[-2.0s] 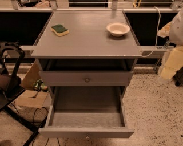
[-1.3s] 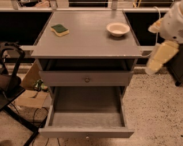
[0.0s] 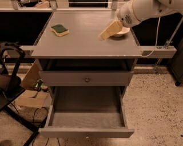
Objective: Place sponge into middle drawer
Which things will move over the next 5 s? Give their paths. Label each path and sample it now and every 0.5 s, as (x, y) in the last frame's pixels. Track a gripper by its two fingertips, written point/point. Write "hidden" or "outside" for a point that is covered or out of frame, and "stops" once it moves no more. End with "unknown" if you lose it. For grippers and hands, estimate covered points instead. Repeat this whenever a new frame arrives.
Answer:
green and yellow sponge: (60, 30) (60, 30) (60, 30) (60, 30) (60, 30) (60, 30) (60, 30) (59, 30) (58, 30) (60, 31) (67, 28)
robot gripper: (100, 39)/(115, 13) (95, 37)/(111, 12) (83, 29)/(97, 10) (66, 28)/(80, 10) (53, 30)/(67, 13) (51, 33)/(63, 17) (50, 35)/(62, 20) (53, 37)/(62, 24) (55, 36)/(59, 28) (57, 37)/(62, 28) (66, 34)/(71, 25)

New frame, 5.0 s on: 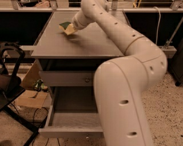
green and yellow sponge: (67, 28) (85, 30) (100, 38) (111, 55) (114, 64) (112, 72) (105, 87) (98, 97) (98, 101) (98, 104) (99, 105)
robot gripper: (66, 34)/(71, 25) (84, 37)/(89, 27) (100, 45)/(105, 35) (111, 64)/(117, 53) (115, 73)/(121, 62) (113, 82)/(118, 70) (106, 96)/(111, 85) (100, 105)/(105, 94) (99, 108)/(103, 98) (99, 111)/(103, 101) (100, 112)/(104, 103)

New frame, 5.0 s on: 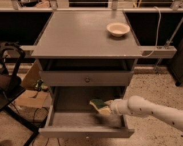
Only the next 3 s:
green and yellow sponge: (99, 105) (99, 105) (100, 107) (101, 109) (102, 111) stops
robot gripper: (100, 112)/(104, 103) (100, 112)/(104, 102) (99, 113)/(106, 101) (98, 115)/(108, 99) (98, 116)/(111, 97) (103, 112)/(115, 90) (110, 108)/(120, 82)

